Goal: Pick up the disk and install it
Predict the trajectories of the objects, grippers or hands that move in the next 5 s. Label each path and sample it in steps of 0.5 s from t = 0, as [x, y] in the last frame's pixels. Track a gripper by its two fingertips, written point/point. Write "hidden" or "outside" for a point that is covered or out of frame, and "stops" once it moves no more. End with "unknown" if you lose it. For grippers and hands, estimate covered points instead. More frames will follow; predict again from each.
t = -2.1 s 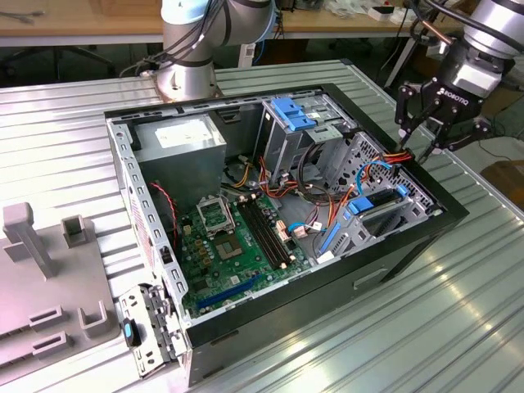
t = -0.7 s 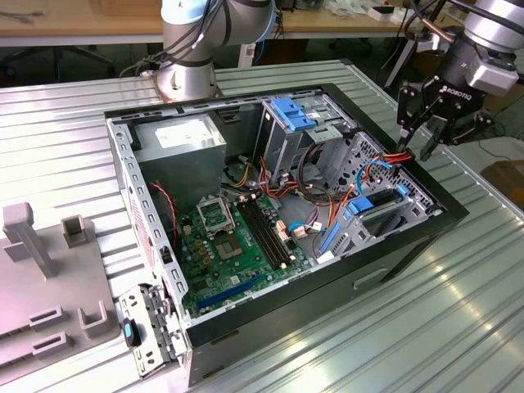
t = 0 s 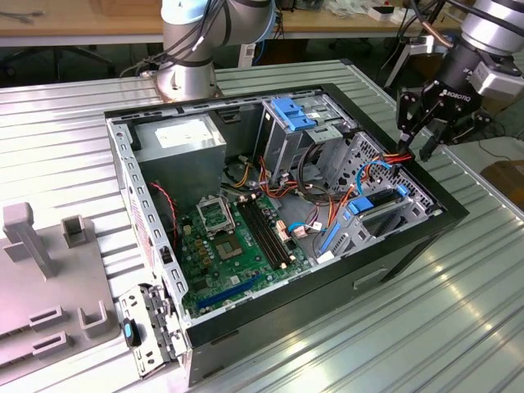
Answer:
gripper: [403, 149]/[423, 154] [403, 150]/[423, 154] [404, 151]/[423, 152] [404, 151]/[424, 152] [406, 151]/[426, 151] [405, 152]/[424, 152] [406, 152]/[420, 152] [405, 152]/[419, 152] [410, 151]/[415, 151] [413, 147]/[417, 147] [415, 144]/[419, 145]

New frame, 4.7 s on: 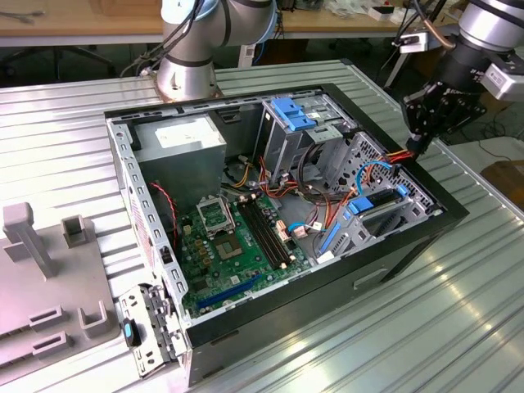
multicolored SATA power cable: [376, 164] [376, 162] [375, 161] [375, 162] [374, 162] [373, 163] [372, 163] [372, 163] [372, 163] [368, 164] [365, 165]
gripper: [414, 146]/[419, 146] [415, 145]/[420, 145] [415, 146]/[420, 146] [415, 147]/[420, 147] [411, 148]/[416, 149] [412, 153]/[417, 154] [412, 153]/[416, 155] [412, 153]/[416, 155] [412, 153]/[416, 155] [409, 154]/[413, 156] [400, 157]/[404, 158]

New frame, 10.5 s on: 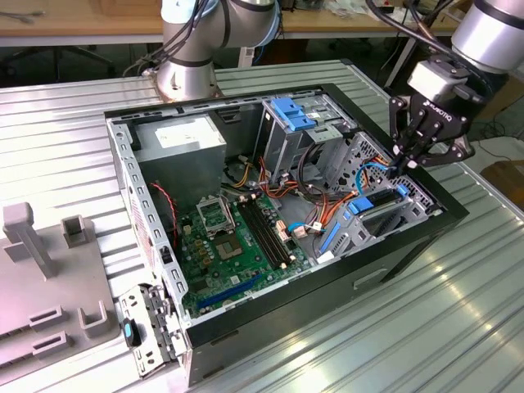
gripper: [398, 167]/[402, 170] [397, 169]/[400, 172] [396, 171]/[399, 174] [395, 179]/[397, 182] [394, 181]/[396, 184] stops

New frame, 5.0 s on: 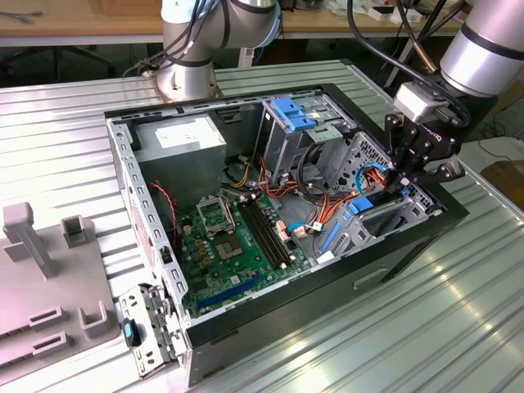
gripper: [394, 183]/[397, 187] [393, 183]/[396, 187] [392, 185]/[395, 188] [390, 187]/[393, 190] [392, 181]/[398, 187] [393, 180]/[399, 186] [396, 183]/[396, 183] [397, 182]/[397, 183] [402, 177]/[402, 177] [406, 172]/[406, 172] [407, 170]/[408, 171]

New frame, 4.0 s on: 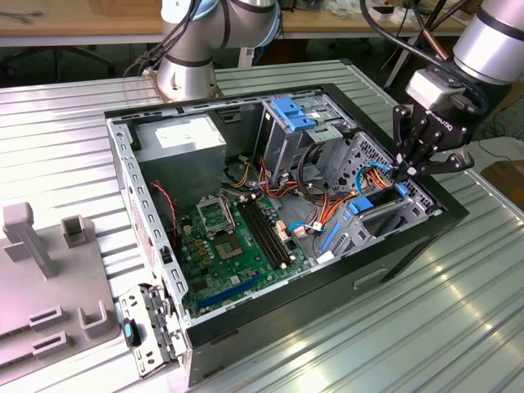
gripper: [402, 177]/[402, 177] [406, 172]/[406, 172] [407, 170]/[408, 171] [410, 166]/[411, 167] [411, 164]/[411, 164] [406, 163]/[408, 166] [397, 156]/[410, 169] [392, 157]/[404, 170] [395, 163]/[399, 167] stops

